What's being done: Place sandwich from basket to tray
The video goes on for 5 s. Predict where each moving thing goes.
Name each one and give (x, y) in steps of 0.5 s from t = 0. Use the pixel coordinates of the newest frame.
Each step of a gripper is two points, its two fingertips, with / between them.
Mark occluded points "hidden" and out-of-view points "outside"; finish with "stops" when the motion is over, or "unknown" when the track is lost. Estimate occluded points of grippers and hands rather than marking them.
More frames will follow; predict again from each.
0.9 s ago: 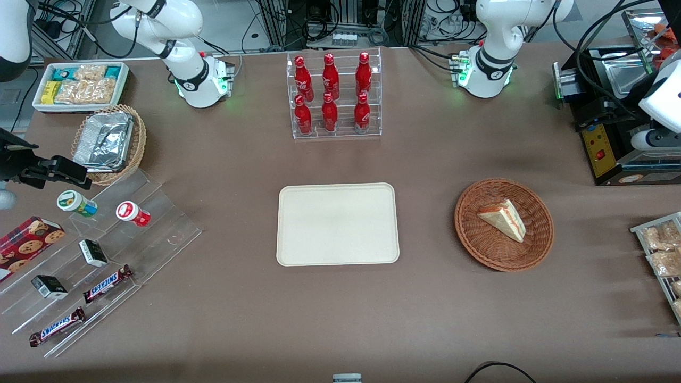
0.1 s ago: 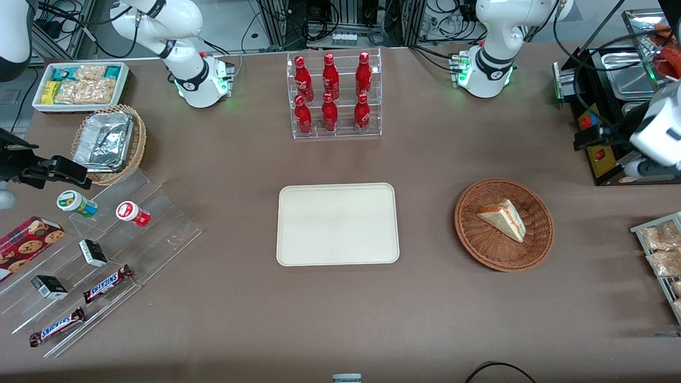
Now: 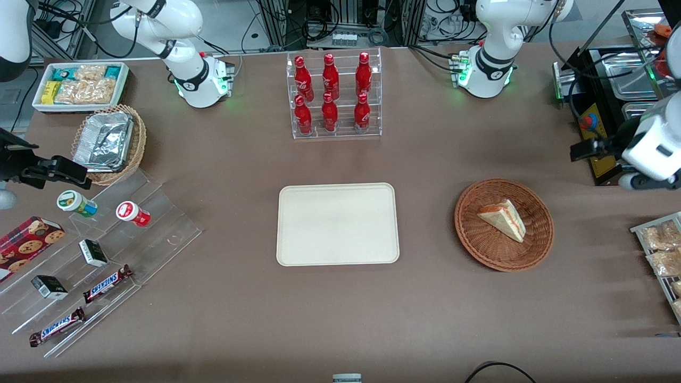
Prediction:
triangular sandwich: (504, 219) (504, 219) (504, 219) (504, 219) (504, 219) (504, 219) (504, 219) (482, 214) (453, 207) (425, 200) (390, 210)
gripper: (573, 158)/(616, 153) (551, 185)/(586, 172) (525, 208)/(548, 187) (513, 213)/(530, 191) (505, 215)/(521, 195) (500, 222)/(515, 201) (499, 219)/(505, 208) (495, 216)/(499, 210) (489, 187)/(496, 181) (417, 182)/(425, 179) (365, 195)/(373, 193)

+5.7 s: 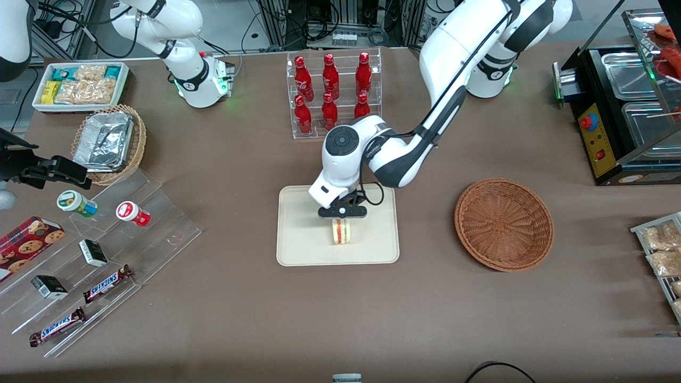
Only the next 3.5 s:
gripper: (337, 209)/(345, 209) (329, 212)/(343, 212) (329, 210)/(358, 208) (370, 207)/(403, 194) (430, 205)/(464, 185) (494, 180)/(533, 164) (556, 148)/(599, 141) (589, 120)/(635, 121)

